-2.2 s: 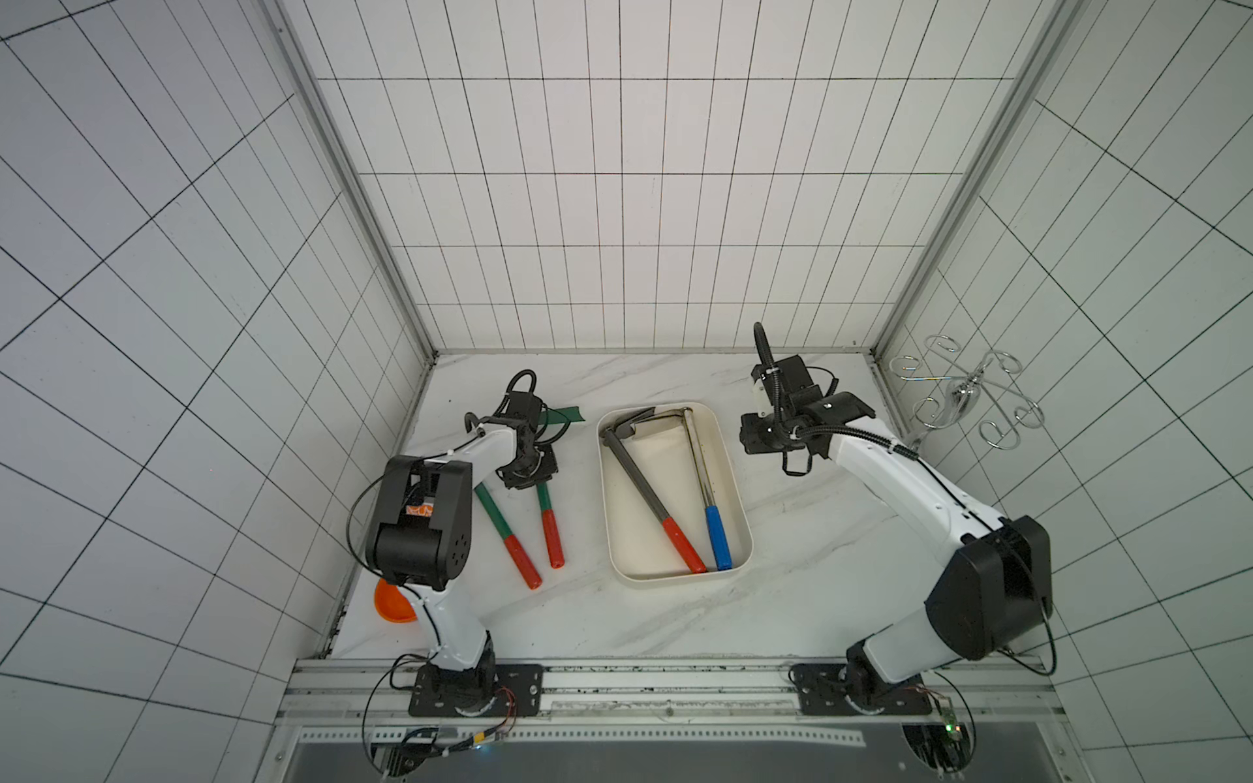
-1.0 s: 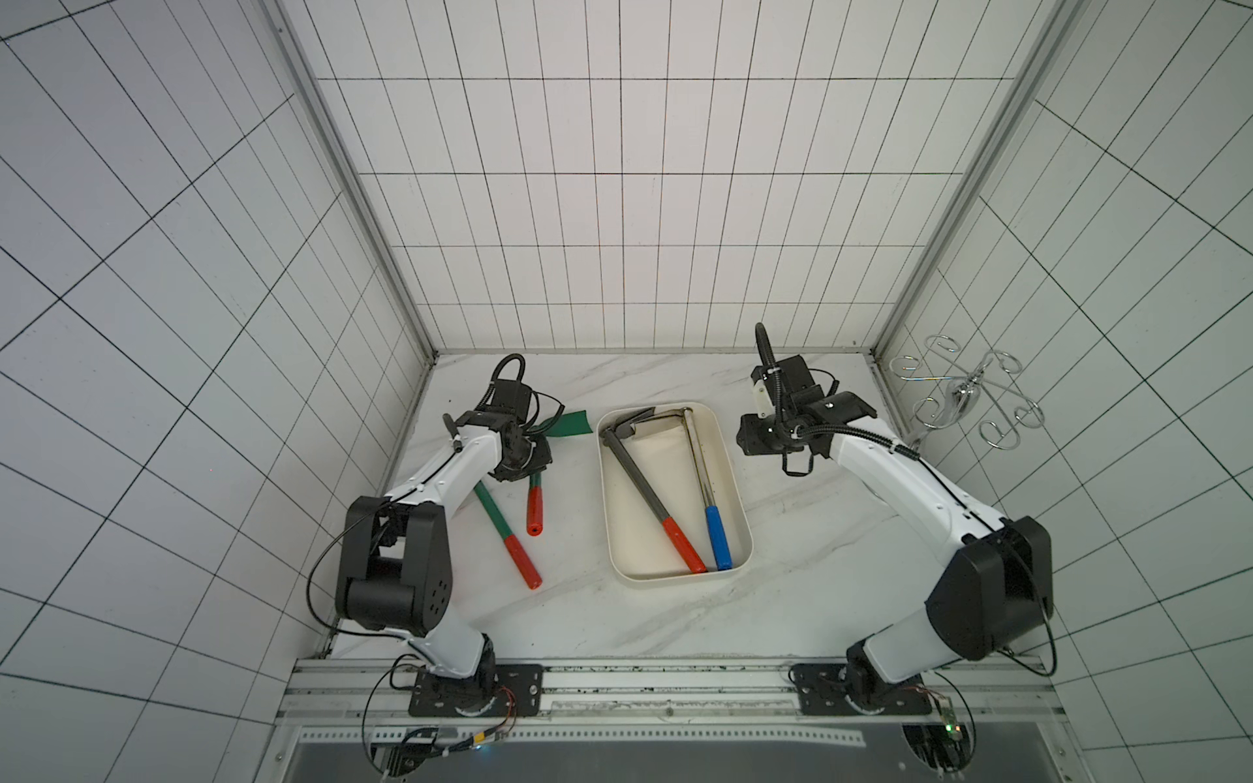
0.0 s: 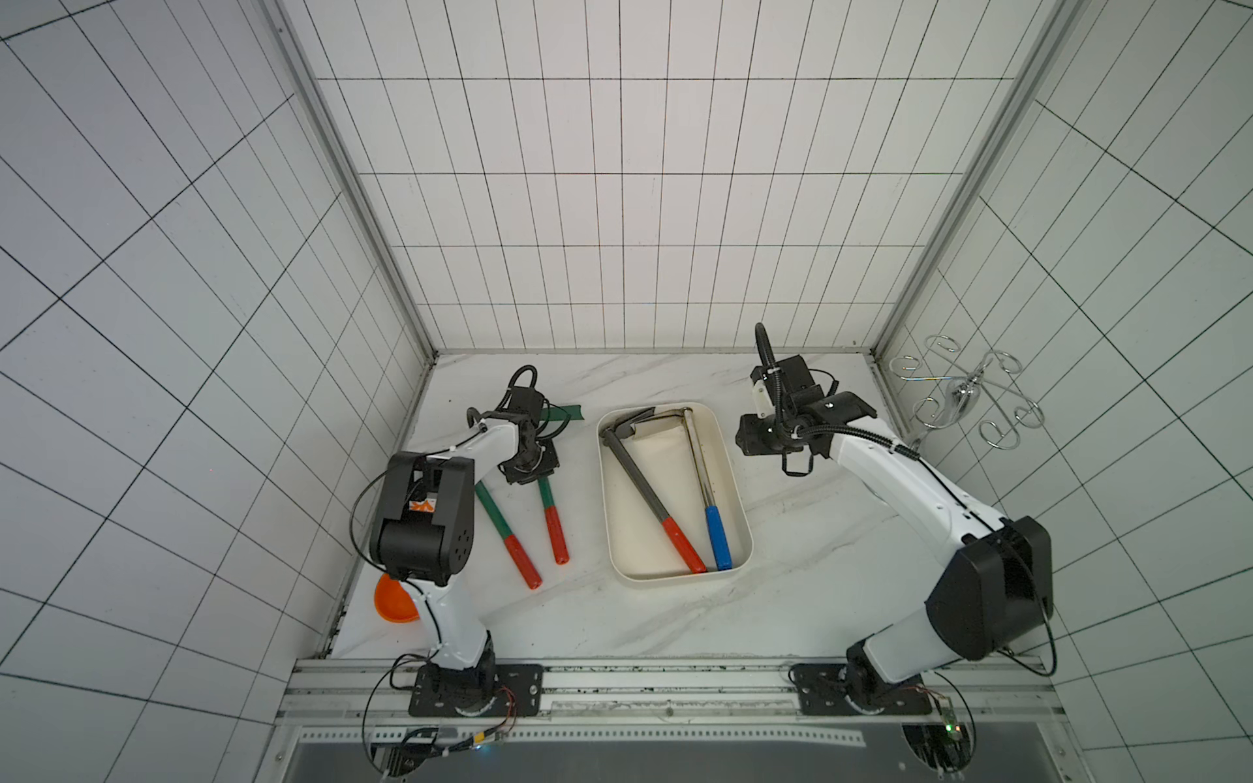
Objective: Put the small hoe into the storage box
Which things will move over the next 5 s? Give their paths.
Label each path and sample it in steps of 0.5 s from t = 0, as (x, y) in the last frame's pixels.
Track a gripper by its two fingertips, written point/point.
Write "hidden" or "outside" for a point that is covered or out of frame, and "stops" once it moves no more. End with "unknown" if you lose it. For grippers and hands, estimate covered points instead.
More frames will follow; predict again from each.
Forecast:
small green hoe with red grip: (552, 484) (551, 481) (550, 480) (548, 474) (552, 465) (601, 476) (649, 478) (663, 479) (677, 480) stops
left gripper: (531, 480)/(552, 474) (529, 464)/(548, 460) (529, 457)/(546, 453) (525, 451)/(542, 446) (526, 443)/(542, 437) (572, 454)/(588, 446) (617, 462)/(632, 452) (626, 463)/(642, 452) (636, 464)/(652, 452) stops
right gripper: (744, 450)/(742, 421) (745, 450)/(743, 421) (746, 450)/(744, 421) (747, 450)/(745, 420) (748, 448)/(748, 419) (748, 449)/(750, 419) (751, 450)/(753, 419) (757, 451)/(760, 420) (764, 452)/(767, 421) (770, 458)/(773, 427) (771, 461)/(773, 429)

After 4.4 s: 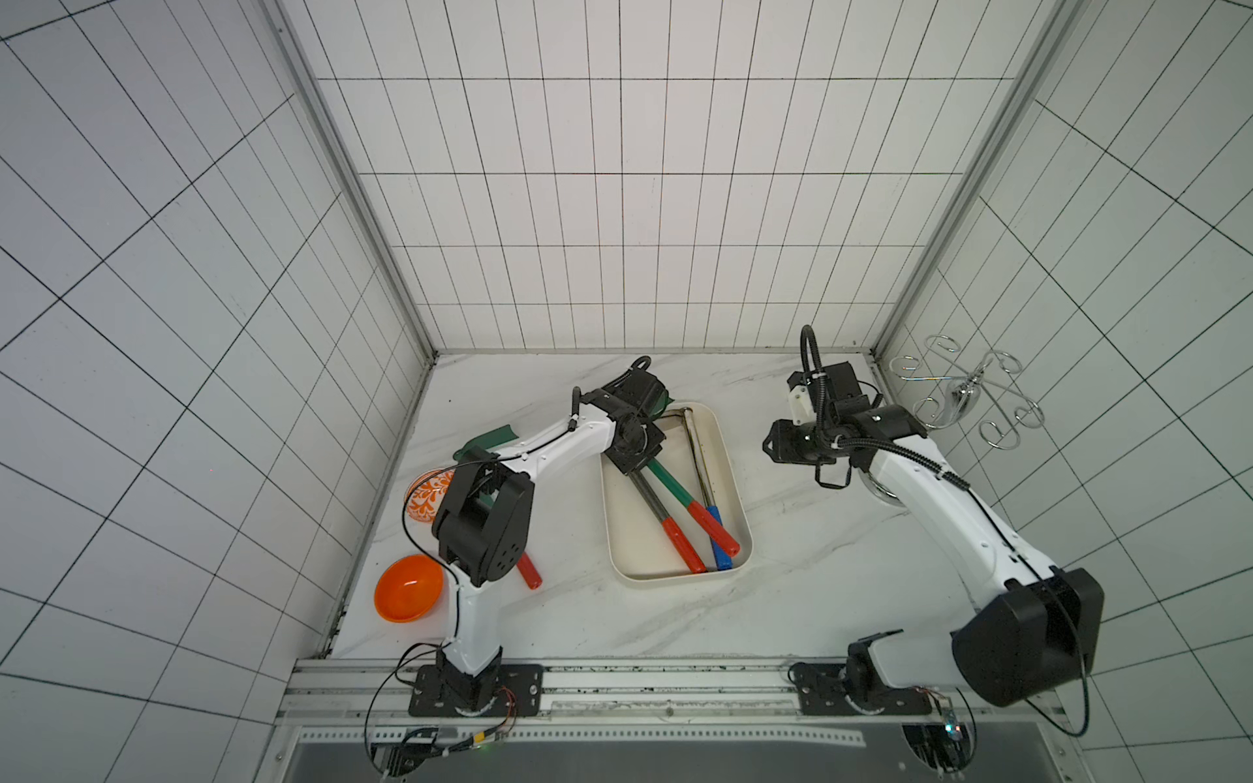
left gripper: (638, 464)/(654, 452) (639, 464)/(655, 452) (640, 464)/(656, 452) (640, 464)/(656, 452) (640, 464)/(656, 452) (636, 464)/(655, 450) (626, 464)/(652, 445) (613, 457)/(644, 432) (551, 446)/(585, 415) (495, 456)/(535, 419) (489, 462)/(530, 426)
right gripper: (769, 458)/(773, 427) (771, 460)/(773, 429) (771, 462)/(773, 431) (758, 467)/(761, 438) (714, 503)/(704, 480) (706, 505)/(696, 484) (705, 508)/(693, 489) (700, 514)/(689, 494) (693, 529)/(682, 510) stops

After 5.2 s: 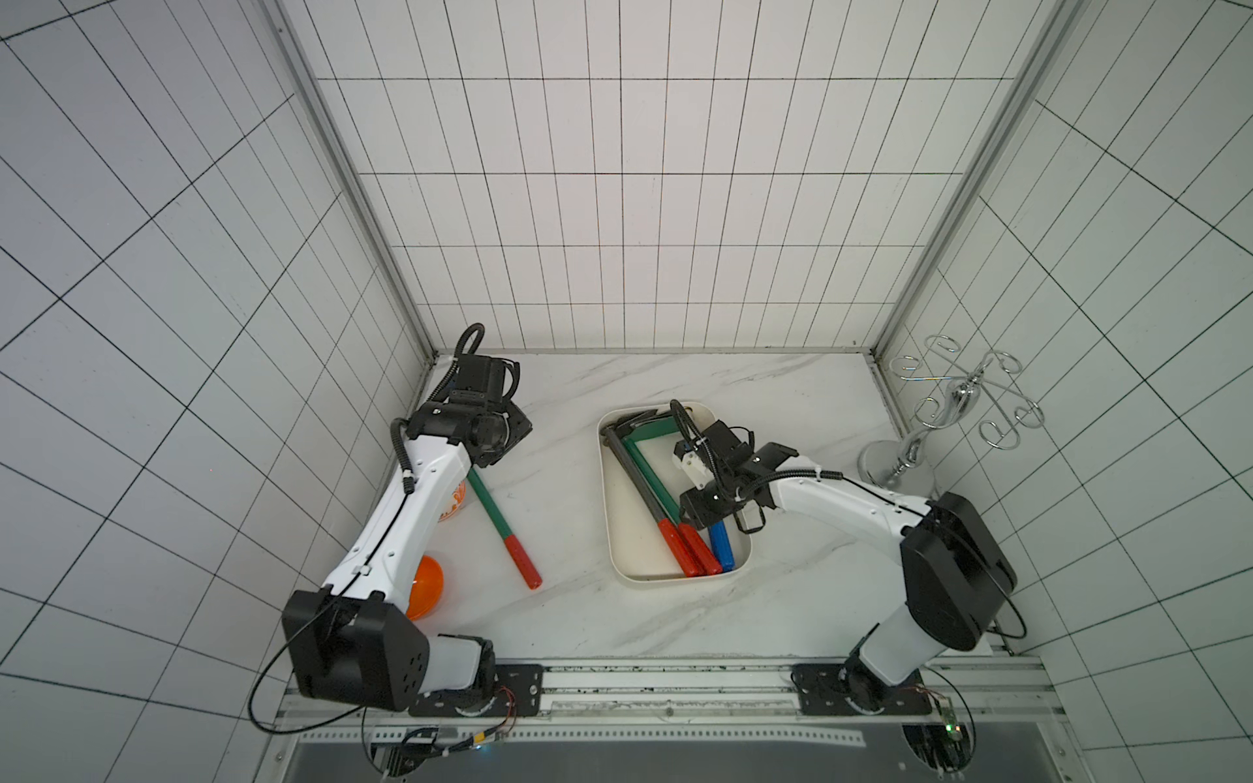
small green hoe with red grip: (495, 505) (495, 505) (495, 505) (495, 505) (495, 505) (495, 505) (501, 503) (528, 503) (555, 505) stops
left gripper: (488, 464)/(529, 429) (481, 475)/(523, 445) (474, 489)/(517, 461) (466, 507)/(511, 480) (470, 519)/(513, 493) (476, 519)/(513, 497) (489, 513)/(507, 503) (515, 509)/(531, 502) (539, 506)/(558, 502) (533, 497)/(560, 491) (512, 475)/(550, 462)
right gripper: (695, 527)/(683, 503) (732, 486)/(724, 458) (758, 463)/(752, 432) (767, 466)/(762, 435) stops

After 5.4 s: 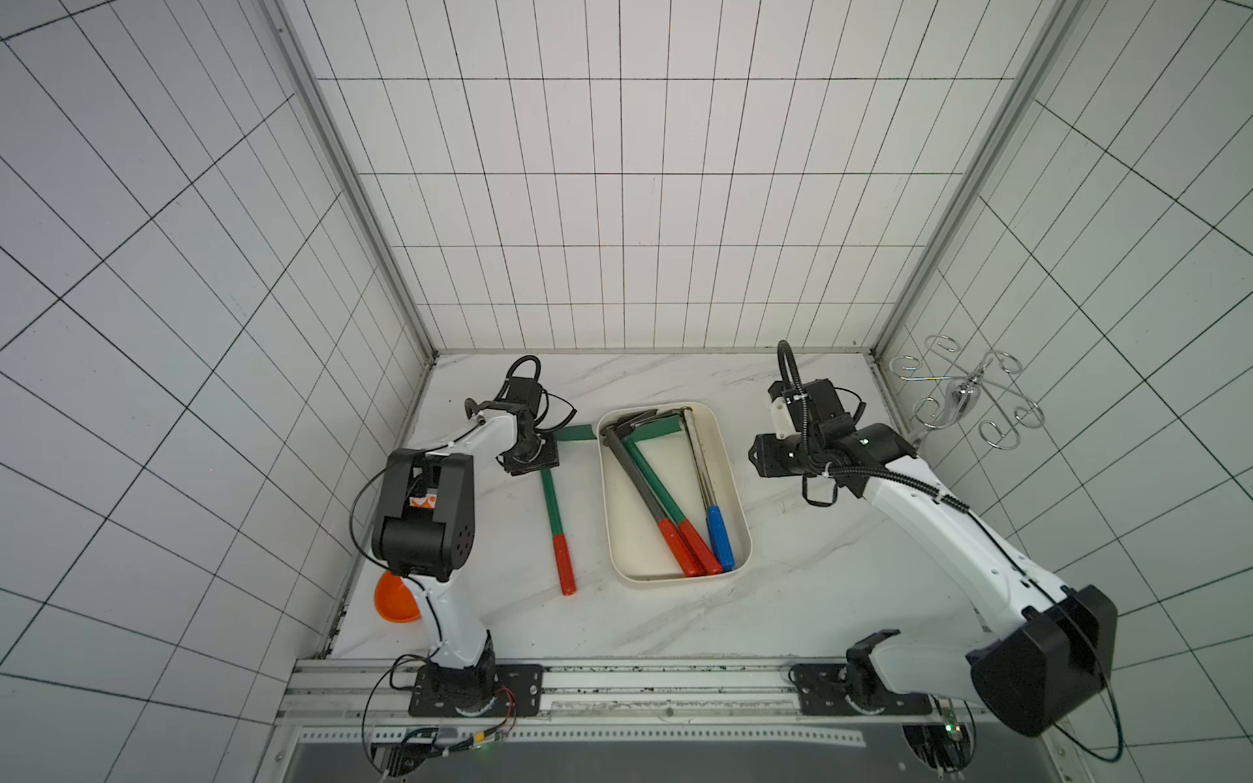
small green hoe with red grip: (560, 505) (560, 505) (557, 506) (551, 498) (556, 489) (560, 493) (578, 498) (634, 495) (659, 495) (668, 496) (671, 497)
left gripper: (519, 474)/(556, 464) (525, 475)/(555, 466) (532, 470)/(549, 466) (521, 463)/(536, 457) (519, 456)/(533, 448) (520, 460)/(534, 452) (536, 465)/(550, 455) (589, 460)/(603, 452) (614, 458)/(628, 451) (624, 460)/(637, 452) (631, 460)/(644, 452)

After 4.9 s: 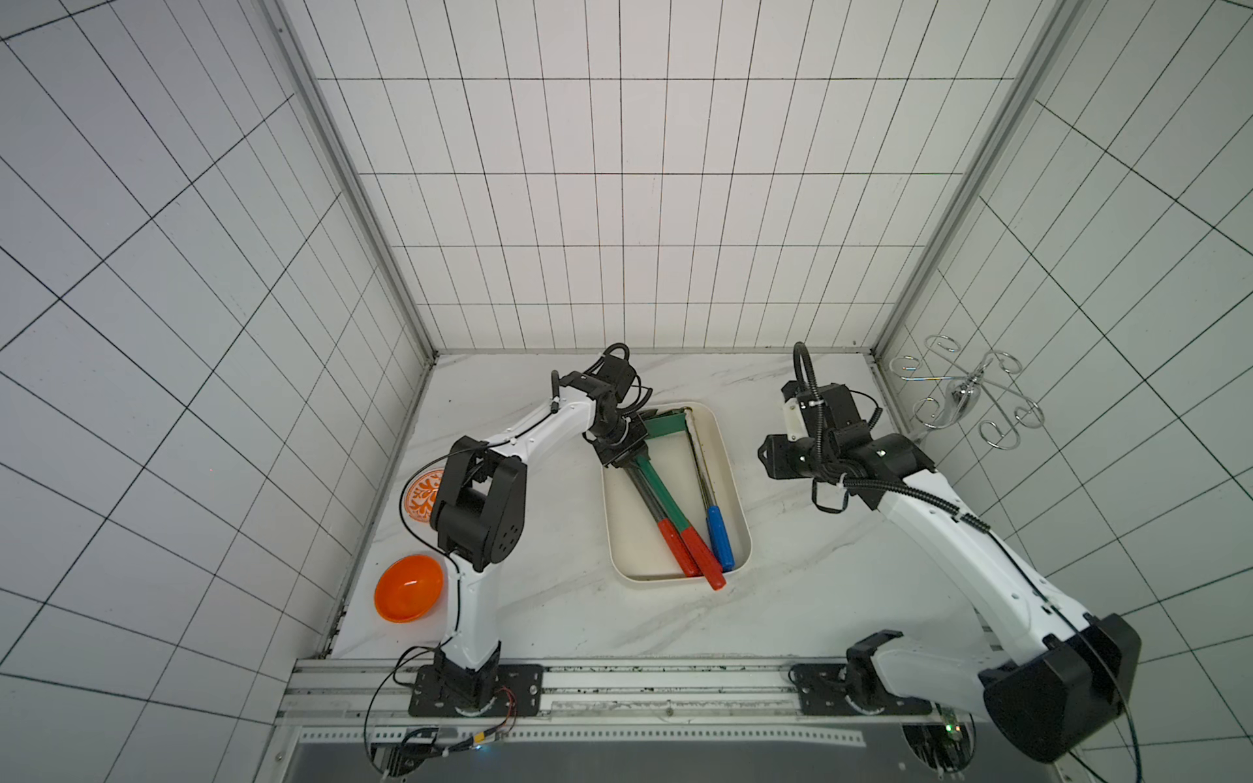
left gripper: (630, 460)/(644, 452) (632, 460)/(646, 452) (629, 456)/(644, 448) (626, 457)/(645, 447) (624, 458)/(646, 447) (621, 454)/(647, 441) (618, 448)/(648, 432) (615, 442)/(650, 423) (557, 444)/(595, 433) (484, 447)/(527, 449) (462, 453)/(507, 457)
right gripper: (767, 476)/(762, 442) (769, 476)/(764, 442) (769, 476)/(764, 444) (770, 476)/(764, 444) (771, 477)/(765, 444) (771, 478)/(765, 445) (771, 479)/(765, 445) (771, 479)/(765, 446) (775, 487)/(769, 453) (778, 497)/(773, 460) (800, 489)/(806, 456)

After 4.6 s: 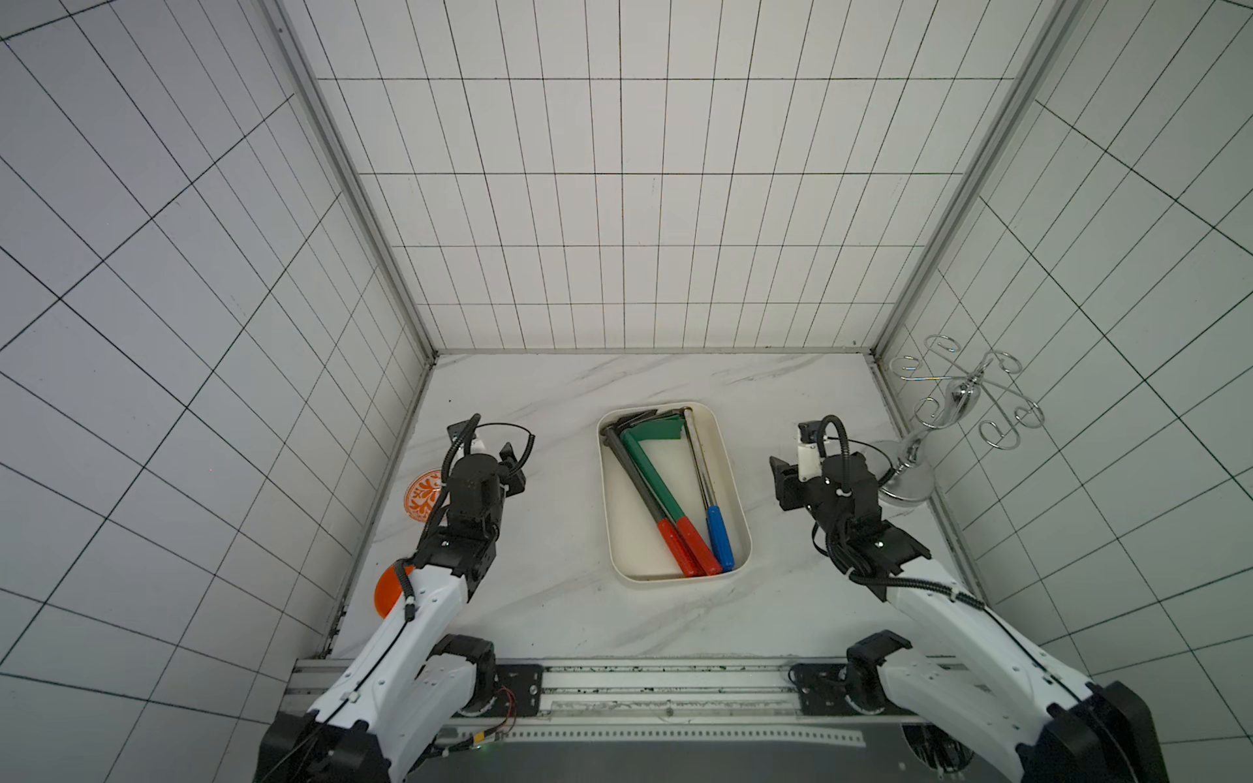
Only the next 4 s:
right gripper: (779, 499)/(773, 462) (805, 487)/(814, 455) (817, 481)/(833, 452) (810, 485)/(821, 455) stops

